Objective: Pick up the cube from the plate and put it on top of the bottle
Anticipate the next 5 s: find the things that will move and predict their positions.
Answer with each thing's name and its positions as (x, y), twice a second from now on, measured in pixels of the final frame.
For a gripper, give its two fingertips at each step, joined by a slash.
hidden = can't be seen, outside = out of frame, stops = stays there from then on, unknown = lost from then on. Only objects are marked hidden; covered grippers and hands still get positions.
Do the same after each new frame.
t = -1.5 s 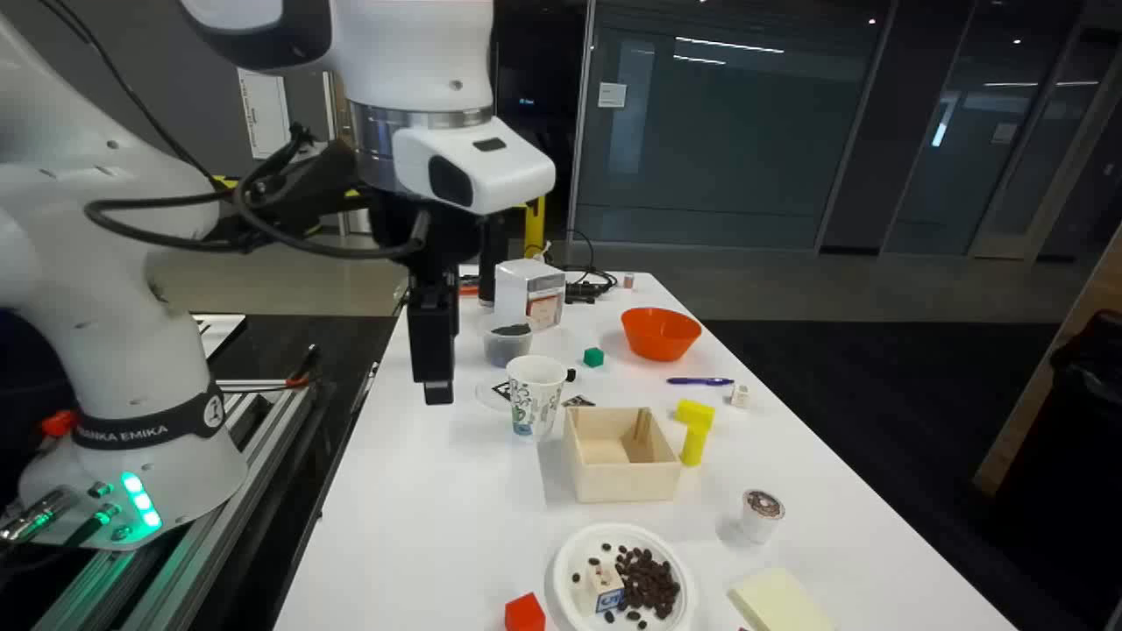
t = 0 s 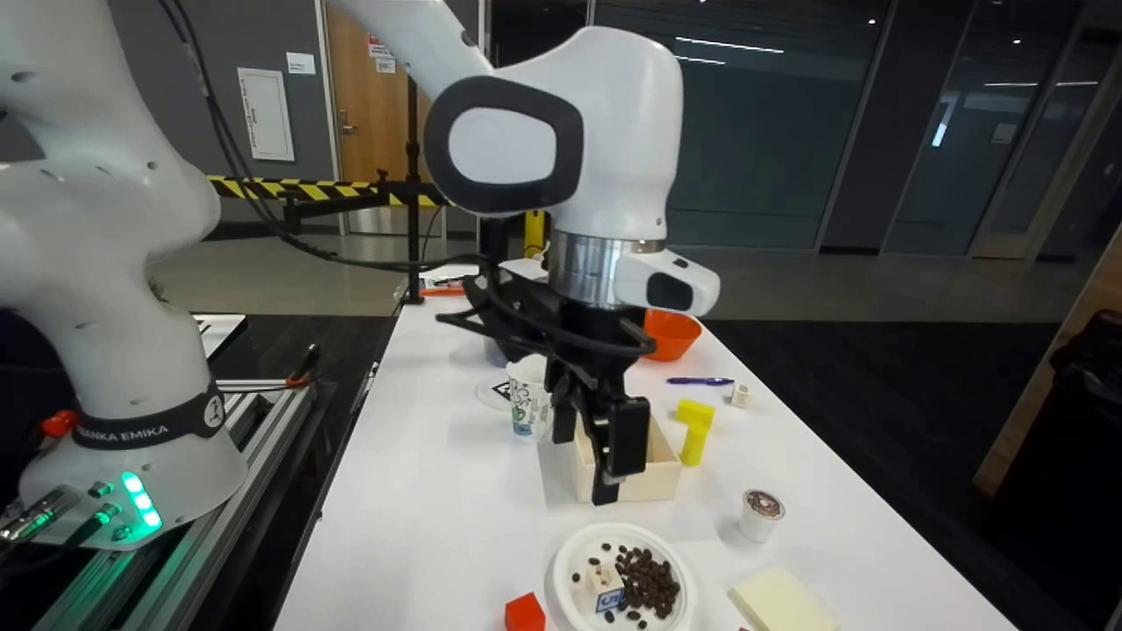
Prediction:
wooden picture cube: (603, 587) (603, 587) (603, 587) (603, 587) (603, 587) (603, 587) (601, 584) (598, 575) (594, 567) (634, 544) (692, 489)
gripper: (603, 500)/(565, 445) (651, 538)/(607, 472) (644, 547)/(601, 481) (643, 577)/(606, 510) (637, 597)/(603, 531) (641, 607)/(613, 551) (637, 613)/(609, 557) (625, 602)/(613, 576) (607, 584)/(595, 558) (653, 558)/(637, 533) (721, 496)/(699, 477)

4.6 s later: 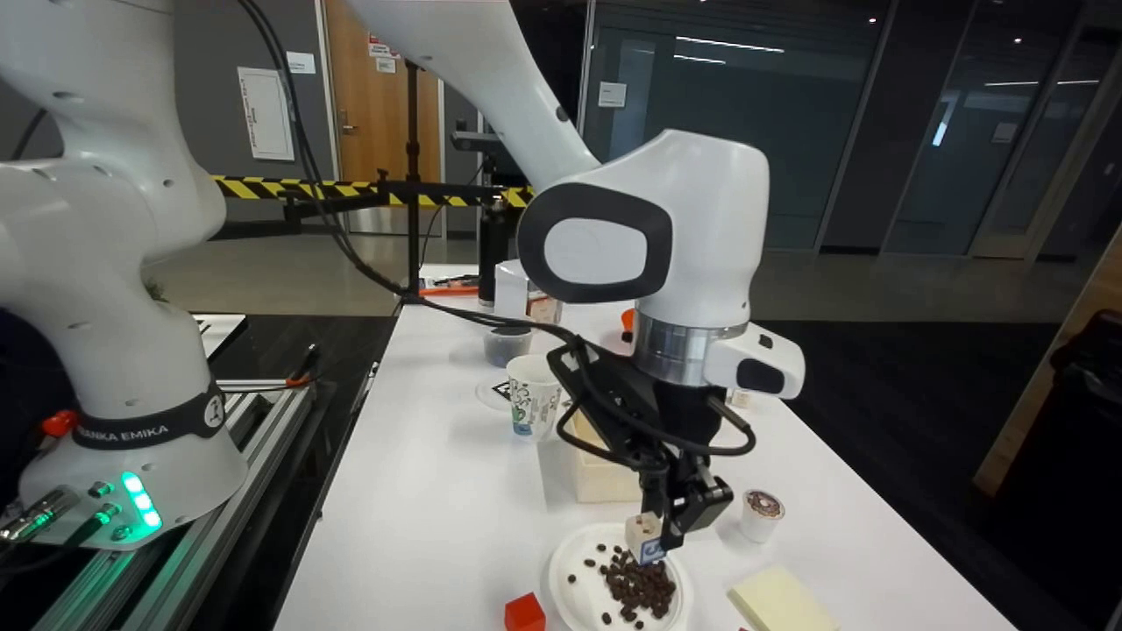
wooden picture cube: (645, 538) (704, 477) (724, 463) (740, 453) (759, 454) (766, 467) (768, 482) (769, 489) stops
gripper: (668, 548)/(651, 524) (729, 482)/(707, 465) (740, 456)/(717, 443) (764, 454)/(739, 442) (783, 455)/(755, 444) (789, 469)/(762, 457) (791, 483)/(764, 472) (790, 492)/(762, 479) (811, 483)/(746, 456) (781, 444)/(712, 416) (703, 409)/(656, 375)

